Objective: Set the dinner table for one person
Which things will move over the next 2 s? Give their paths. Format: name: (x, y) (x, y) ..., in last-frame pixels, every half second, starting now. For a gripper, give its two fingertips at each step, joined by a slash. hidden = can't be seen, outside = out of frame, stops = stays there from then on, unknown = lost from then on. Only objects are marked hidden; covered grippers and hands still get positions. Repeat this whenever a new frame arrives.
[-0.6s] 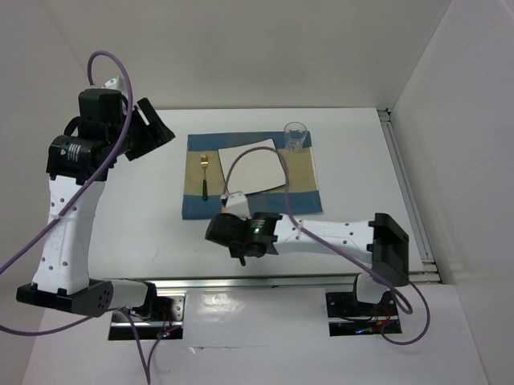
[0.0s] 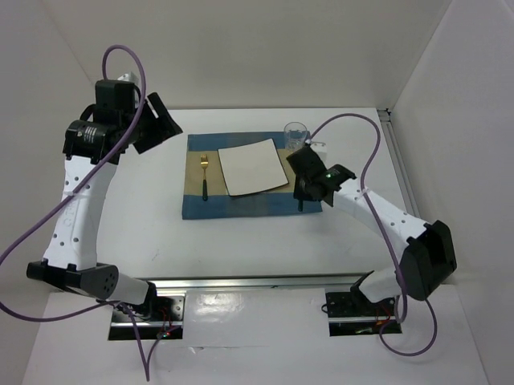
gold knife with dark handle: (301, 184) (302, 172) (298, 181) (299, 178) (300, 176)
robot's right gripper: (299, 193)/(303, 194) (302, 180)/(306, 180) (299, 189)/(302, 189) (299, 187)/(303, 187) (292, 182)/(310, 184)

